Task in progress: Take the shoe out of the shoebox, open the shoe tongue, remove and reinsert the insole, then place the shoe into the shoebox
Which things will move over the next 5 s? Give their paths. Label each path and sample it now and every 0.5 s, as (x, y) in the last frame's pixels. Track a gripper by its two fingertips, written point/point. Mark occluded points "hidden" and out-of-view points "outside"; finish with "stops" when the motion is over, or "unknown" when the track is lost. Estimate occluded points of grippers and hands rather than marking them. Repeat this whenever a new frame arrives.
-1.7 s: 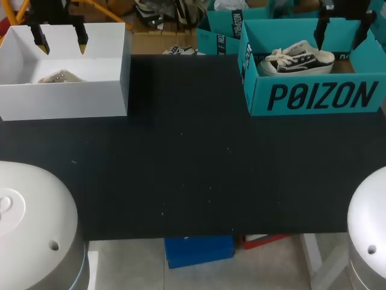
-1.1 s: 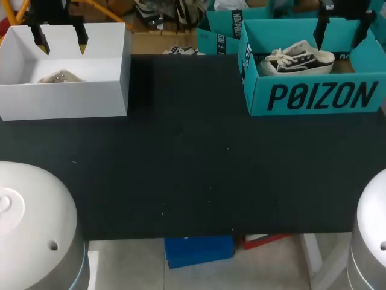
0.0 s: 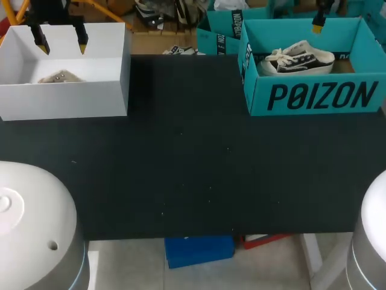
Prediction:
black and white canvas sneaker: (297, 61) (297, 61) (297, 61) (297, 61) (297, 61) (297, 61) (297, 61) (297, 61) (297, 61) (301, 57) (306, 48)
robot's right gripper: (316, 32)/(324, 15) (333, 34)/(324, 16) (333, 40)/(317, 25) (314, 46)/(305, 34) (308, 55)/(303, 48) (311, 57)/(306, 50) (310, 59)/(306, 53) (305, 68)/(301, 62) (304, 75)/(301, 71) (304, 70)/(304, 69) (313, 53)/(312, 53)

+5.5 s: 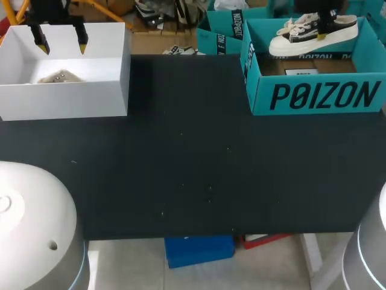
black and white canvas sneaker: (312, 34) (315, 22) (270, 38) (224, 53) (201, 86) (177, 120) (176, 139) (180, 150) stops
robot's right gripper: (320, 39)/(320, 38) (322, 25)/(322, 24) (285, 30)/(285, 29) (224, 65)/(224, 64) (190, 100)/(191, 100) (180, 130)/(180, 130) (181, 151)/(181, 150) (184, 159)/(184, 157) (186, 159)/(186, 137) (197, 143)/(196, 116) (211, 144)/(207, 116)

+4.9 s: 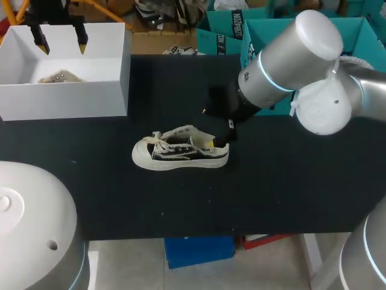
robot's left gripper: (50, 52)/(81, 52) (50, 52)/(81, 52) (50, 52)/(81, 52) (50, 52)/(81, 52) (50, 52)/(81, 52) (50, 52)/(81, 52) (50, 52)/(81, 52) (50, 52)/(81, 52) (50, 52)/(81, 52) (50, 52)/(81, 52) (60, 49)/(92, 50)
robot's right gripper: (209, 145)/(206, 116) (213, 145)/(210, 116) (213, 145)/(210, 116) (213, 145)/(210, 116) (217, 148)/(215, 120) (218, 155)/(220, 128) (217, 158)/(219, 133) (214, 164)/(216, 141) (208, 166)/(210, 143) (206, 166)/(208, 146) (206, 166)/(208, 146)

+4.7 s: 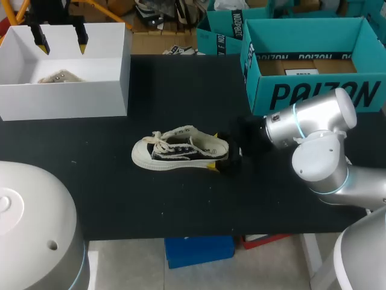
robot's left gripper: (50, 52)/(81, 52) (76, 52)/(109, 54) (115, 81)/(149, 85) (129, 95)/(162, 100) (130, 95)/(163, 98) (150, 112)/(182, 117) (168, 128)/(198, 136) (173, 134)/(201, 143) (168, 139)/(195, 150) (179, 144)/(187, 148) (182, 138)/(183, 139)

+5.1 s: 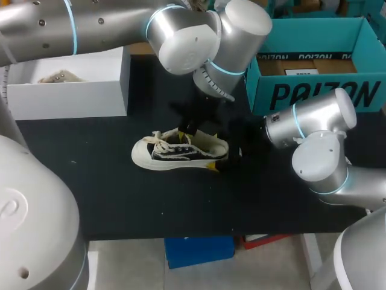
robot's left gripper: (182, 137)/(182, 137) (174, 129)/(174, 129) (165, 126)/(166, 126) (154, 130)/(155, 130) (145, 139)/(145, 139) (139, 140)/(151, 141) (142, 119)/(170, 130) (165, 113)/(175, 122) (173, 118)/(173, 118) (173, 118)/(173, 118) (181, 129)/(181, 129)

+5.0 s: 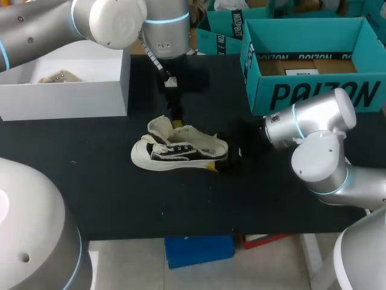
robot's left gripper: (181, 129)/(181, 129) (183, 138)/(183, 138) (185, 148)/(185, 148) (186, 156)/(186, 156) (188, 163)/(188, 163) (188, 164)/(188, 164) (186, 162)/(186, 167) (181, 159)/(181, 167) (177, 157)/(176, 166) (175, 150)/(175, 159) (172, 153)/(172, 154)

